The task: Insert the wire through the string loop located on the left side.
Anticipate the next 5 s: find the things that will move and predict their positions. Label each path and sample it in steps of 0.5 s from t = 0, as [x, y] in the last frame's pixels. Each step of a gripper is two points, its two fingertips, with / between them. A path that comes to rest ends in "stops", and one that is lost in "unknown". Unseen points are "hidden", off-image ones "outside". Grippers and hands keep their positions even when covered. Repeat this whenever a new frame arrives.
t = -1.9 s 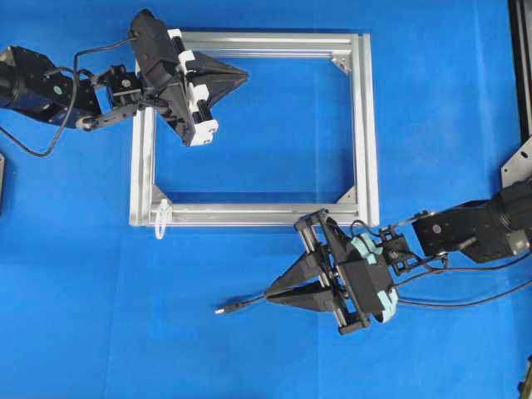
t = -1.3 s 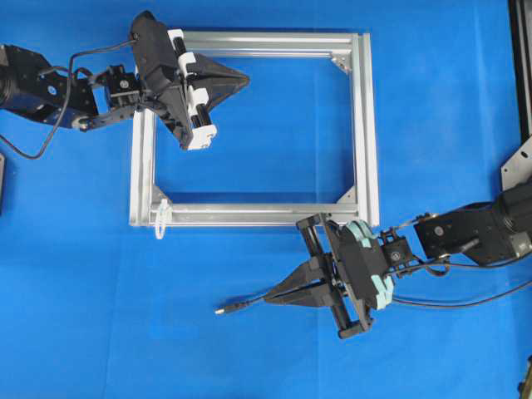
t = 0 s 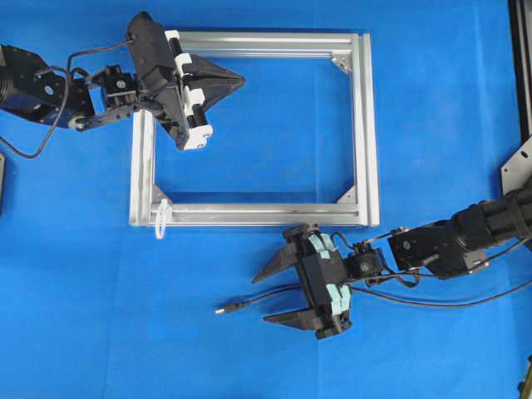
black wire with plug: [374, 295] [374, 295] [374, 295] [373, 293] [373, 291] [373, 291] [373, 291] [373, 291] [370, 276] [364, 238] [363, 236]
robot's right gripper: [268, 328]/[255, 276] [261, 302]/[260, 298] [260, 300]/[260, 300] [261, 300]/[261, 299] [263, 299]/[263, 298] [263, 299]/[263, 298] [263, 299]/[263, 298] [263, 299]/[263, 298] [257, 278]/[257, 277] [248, 217]/[248, 217] [247, 213]/[247, 213]

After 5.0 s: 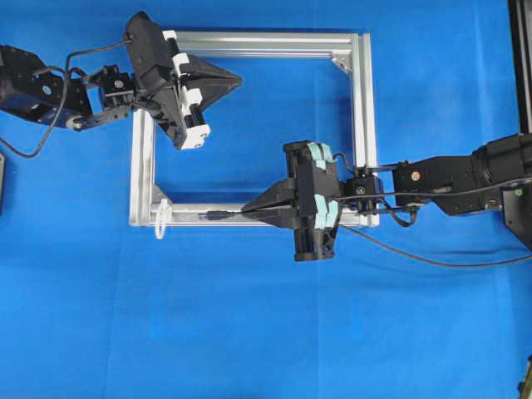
black wire with plug: [363, 236] [351, 240] [343, 243] [343, 242] [343, 242] [343, 242] [343, 242] [339, 244] [328, 248] [323, 250] [323, 250]
robot's left gripper: [241, 79]/[242, 83] [240, 79]/[242, 83] [238, 80]/[239, 84] [238, 80]/[239, 84] [238, 80]/[239, 83] [238, 79]/[239, 82] [237, 79]/[238, 83] [237, 80]/[238, 84] [236, 80]/[237, 84] [234, 81]/[235, 84] [216, 85]/[217, 89]
robot's right gripper: [247, 213]/[247, 213] [216, 216]/[216, 216] [207, 217]/[207, 217] [207, 216]/[207, 216] [207, 216]/[207, 216] [207, 215]/[207, 215] [207, 215]/[207, 215] [204, 216]/[204, 216] [174, 217]/[174, 216] [165, 215]/[165, 215] [166, 215]/[166, 214]

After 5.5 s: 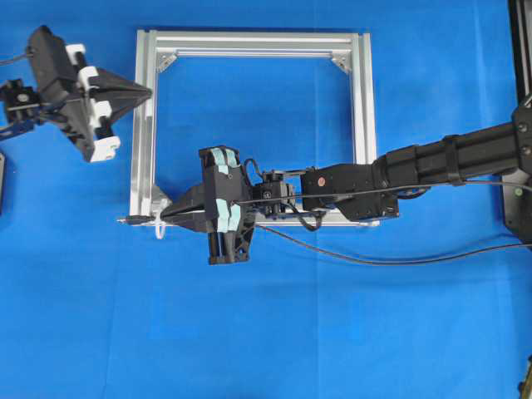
robot's left gripper: [149, 92]/[150, 95] [136, 97]/[137, 101] [133, 164]/[133, 168] [122, 220]/[121, 224] [129, 214]/[124, 235] [134, 196]/[120, 254] [141, 202]/[129, 257] [143, 202]/[131, 258] [143, 203]/[131, 258] [142, 219]/[141, 228] [142, 219]/[140, 228]

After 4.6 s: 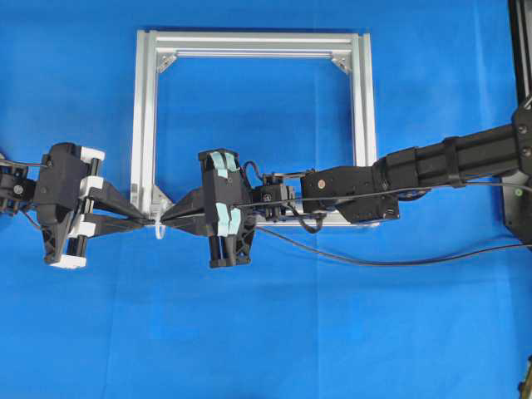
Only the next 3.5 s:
black wire with plug: [323, 253] [323, 253] [323, 257] [306, 261] [291, 262] [291, 262] [297, 261] [304, 260]
robot's left gripper: [142, 219]/[141, 228] [142, 219]/[140, 228] [141, 220]/[139, 228] [105, 214]/[103, 222] [71, 212]/[70, 220] [73, 213]/[72, 222] [68, 197]/[65, 240] [71, 199]/[64, 242]
robot's right gripper: [166, 217]/[166, 216] [166, 224]/[166, 210] [166, 247]/[167, 189] stops

